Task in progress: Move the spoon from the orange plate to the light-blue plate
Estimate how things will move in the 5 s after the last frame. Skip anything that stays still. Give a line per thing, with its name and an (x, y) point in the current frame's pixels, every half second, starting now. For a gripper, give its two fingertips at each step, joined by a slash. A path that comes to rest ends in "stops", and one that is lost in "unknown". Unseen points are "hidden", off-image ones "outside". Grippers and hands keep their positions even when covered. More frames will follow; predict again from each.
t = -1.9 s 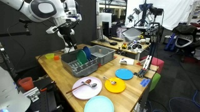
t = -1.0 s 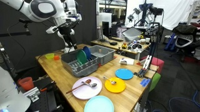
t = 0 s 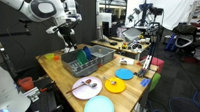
gripper: (76, 48)/(71, 47) (82, 47)/(77, 46) (85, 56)/(81, 54) (85, 56)/(82, 54) (86, 56)/(83, 53) (94, 63)/(94, 58) (96, 69)/(99, 63) (96, 69)/(99, 63) (101, 75)/(105, 69) (100, 78)/(106, 72) (101, 79)/(106, 74)

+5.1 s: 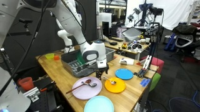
silver metal spoon: (110, 81) (110, 81) (110, 81) (110, 80) (110, 79) (110, 77) (109, 76) (109, 74) (108, 75) (106, 81) (103, 94)
gripper: (101, 80)/(106, 74) (102, 80)/(107, 75) (102, 81)/(107, 76) (102, 81)/(106, 78) (104, 80)/(105, 79) (106, 77)/(107, 76) (101, 73)/(103, 72) (102, 71)/(104, 70) (102, 71)/(104, 70) (102, 75)/(104, 74) (101, 85)/(103, 84)

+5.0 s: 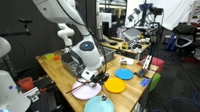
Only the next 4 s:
silver metal spoon: (103, 94) (101, 100) (102, 104) (102, 107) (101, 108) stops
gripper: (101, 85)/(103, 84) (100, 89)/(103, 89) (102, 92)/(105, 92) (103, 96)/(105, 97) (102, 98)/(104, 98) (98, 99)/(104, 100) (97, 95)/(109, 95) (97, 92)/(109, 90) (97, 92)/(109, 90)

